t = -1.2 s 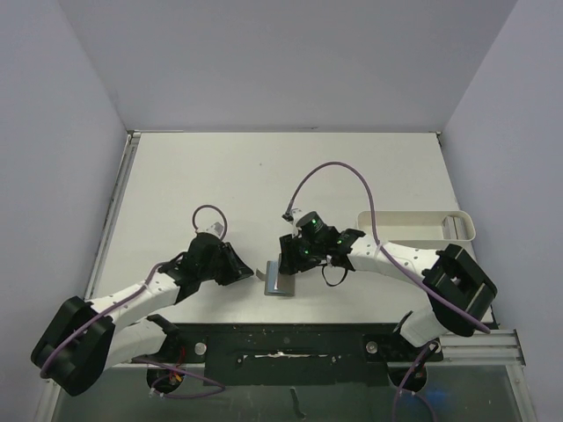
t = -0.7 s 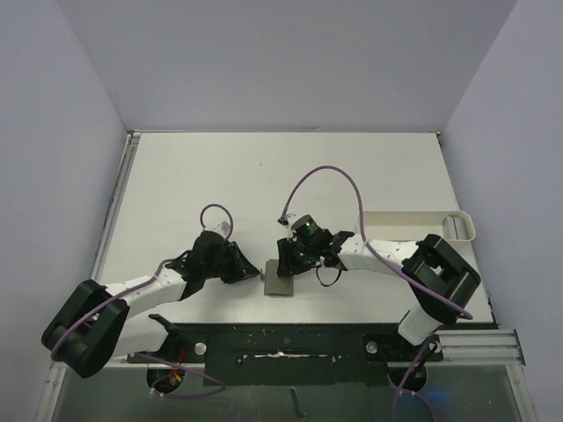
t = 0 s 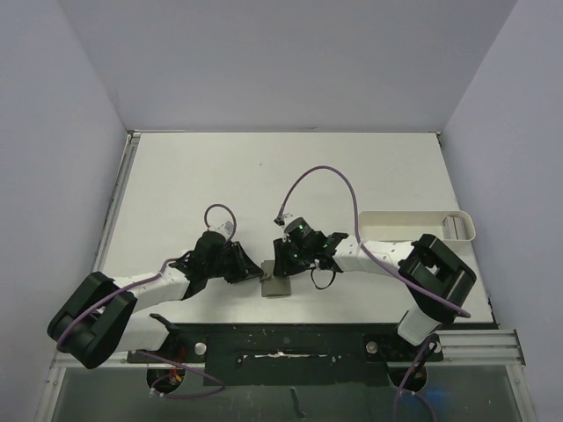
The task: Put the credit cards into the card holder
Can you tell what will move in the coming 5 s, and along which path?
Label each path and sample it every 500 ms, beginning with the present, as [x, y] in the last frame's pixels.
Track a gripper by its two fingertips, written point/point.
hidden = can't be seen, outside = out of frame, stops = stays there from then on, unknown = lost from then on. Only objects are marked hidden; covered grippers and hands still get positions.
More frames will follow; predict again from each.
robot's left gripper: [261, 273]/[262, 272] [261, 273]/[262, 272] [261, 273]/[262, 272] [261, 274]/[262, 273] [261, 275]/[263, 274] [259, 276]/[262, 274] [262, 268]/[267, 265] [267, 267]/[269, 266] stops

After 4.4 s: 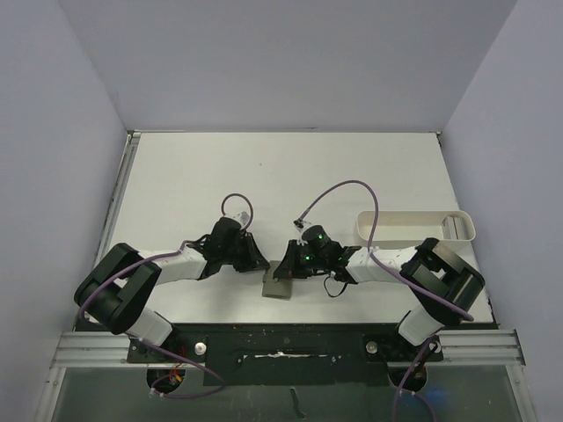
robot's left gripper: [268, 266]/[269, 265] [270, 265]/[271, 265] [268, 265]/[270, 264] [275, 268]/[276, 268] [283, 277]/[283, 277] [280, 268]/[280, 268] [278, 271]/[278, 271] stops

